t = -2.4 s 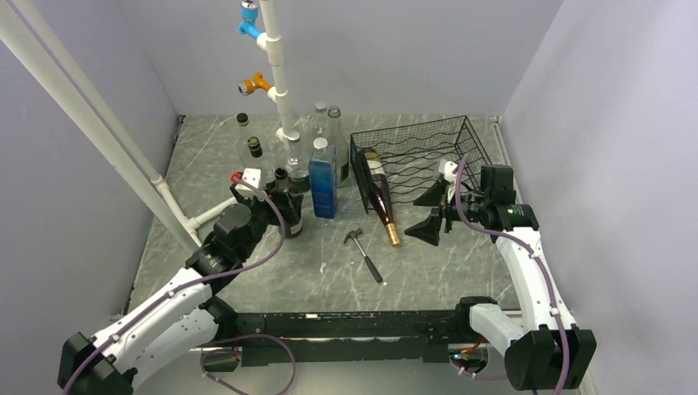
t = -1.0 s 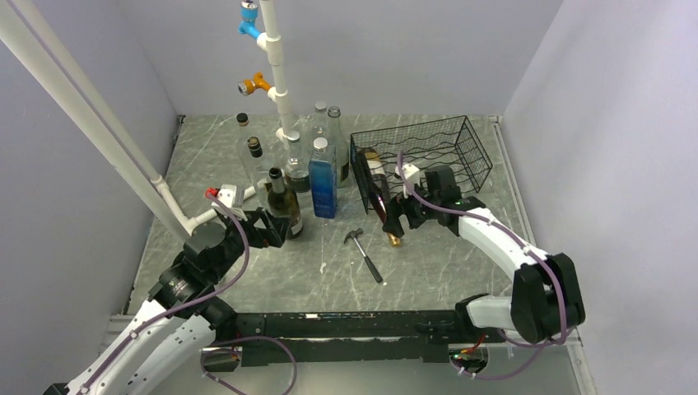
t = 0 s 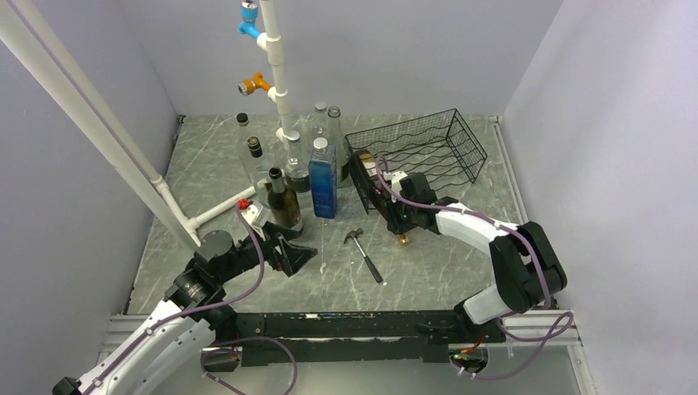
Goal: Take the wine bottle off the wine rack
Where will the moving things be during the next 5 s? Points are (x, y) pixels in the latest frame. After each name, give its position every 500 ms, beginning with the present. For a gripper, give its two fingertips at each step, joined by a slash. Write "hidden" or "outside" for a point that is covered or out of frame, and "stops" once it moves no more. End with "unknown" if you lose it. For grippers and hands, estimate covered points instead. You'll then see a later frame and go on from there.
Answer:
dark red wine bottle with gold cap: (380, 192) (387, 195) (398, 203) (406, 209) (410, 215) (413, 220) (418, 223) (422, 225) (429, 229) stops
robot's left gripper: (298, 232)/(316, 249) (313, 239)/(329, 259) (334, 243)/(350, 268) (357, 234)/(372, 263) (371, 225)/(385, 254) (381, 216)/(393, 242) (384, 203)/(393, 215) (385, 201)/(391, 207) (384, 198)/(390, 203) (384, 195)/(389, 200) (376, 195)/(389, 207)
robot's right gripper: (389, 227)/(397, 223) (403, 227)/(411, 223) (419, 232)/(426, 226) (430, 240)/(437, 233) (435, 246)/(441, 239) (442, 251)/(448, 244) (444, 253)/(450, 245) (448, 253)/(454, 245) (454, 255)/(460, 247) (460, 259)/(466, 251) (461, 264)/(467, 255)

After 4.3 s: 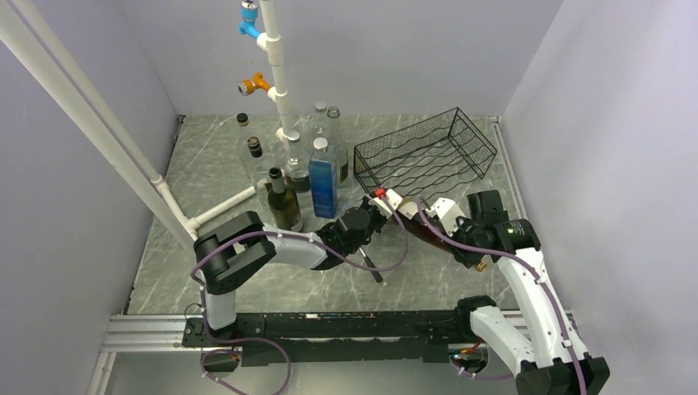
dark red wine bottle with gold cap: (431, 230) (430, 233) (430, 234) (428, 235) (426, 235) (425, 236) (422, 236) (422, 236) (420, 235) (416, 231) (412, 223)
robot's left gripper: (384, 196)/(390, 201) (378, 194)/(386, 200) (377, 199)/(395, 220) (381, 229)/(393, 261) (403, 221)/(411, 250) (413, 220)/(419, 249) (422, 219)/(425, 250) (427, 222)/(427, 250) (425, 220)/(426, 246) (418, 218)/(421, 244) (411, 208)/(419, 233)
robot's right gripper: (458, 258)/(465, 250) (461, 264)/(467, 255) (461, 264)/(467, 255) (460, 263)/(466, 255) (458, 264)/(463, 256) (457, 263)/(462, 255) (455, 261)/(460, 253) (453, 259)/(458, 251) (448, 257)/(457, 245) (430, 251)/(448, 227) (430, 209)/(456, 191)

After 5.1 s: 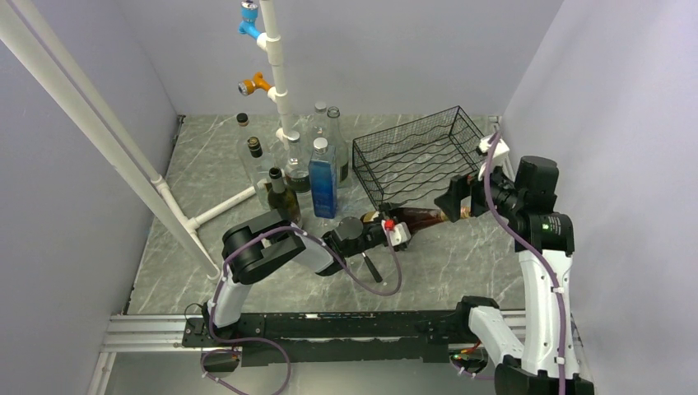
dark red wine bottle with gold cap: (411, 220) (409, 215) (407, 214) (407, 215) (407, 216) (407, 216) (407, 216) (407, 216) (415, 214) (433, 210) (455, 202)
robot's left gripper: (408, 205)/(418, 231) (405, 202)/(419, 225) (405, 203)/(421, 224) (406, 204)/(421, 225) (408, 206)/(423, 227) (408, 206)/(423, 226) (408, 207)/(423, 227) (409, 205)/(426, 230) (404, 205)/(422, 231) (400, 214)/(417, 242) (392, 215)/(409, 245)
robot's right gripper: (435, 199)/(463, 185) (432, 196)/(458, 186) (424, 198)/(444, 182) (421, 197)/(431, 180) (423, 188)/(428, 180) (421, 186)/(424, 179) (421, 186)/(425, 180) (422, 187)/(426, 180) (428, 185)/(432, 178) (444, 179)/(450, 173) (467, 169)/(475, 164)

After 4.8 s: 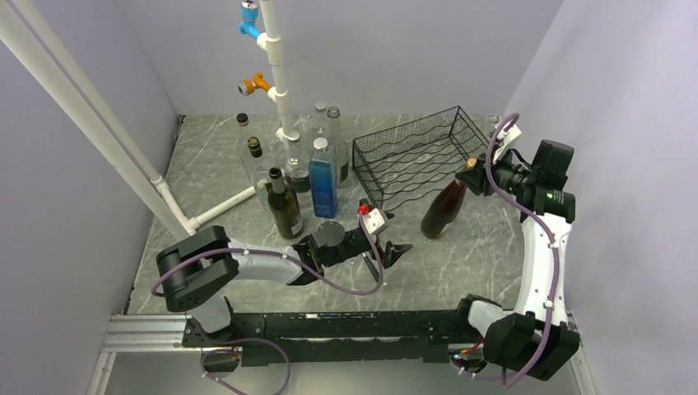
dark red wine bottle with gold cap: (446, 205) (469, 196) (487, 188) (495, 184) stops
robot's left gripper: (395, 216)/(412, 245) (384, 222)/(401, 251) (377, 228)/(394, 256) (373, 231)/(389, 259) (371, 233)/(388, 261) (371, 233)/(388, 261) (371, 234)/(388, 262) (371, 233)/(388, 262) (366, 232)/(383, 261) (356, 218)/(374, 247) (335, 209)/(355, 237)
robot's right gripper: (457, 173)/(464, 167) (484, 162)/(493, 159) (501, 151)/(509, 148) (509, 147)/(518, 144) (511, 145)/(520, 142) (510, 146)/(518, 143) (509, 137)/(523, 129) (503, 137)/(529, 123) (505, 126)/(539, 106) (494, 126)/(528, 102) (439, 154)/(458, 133)

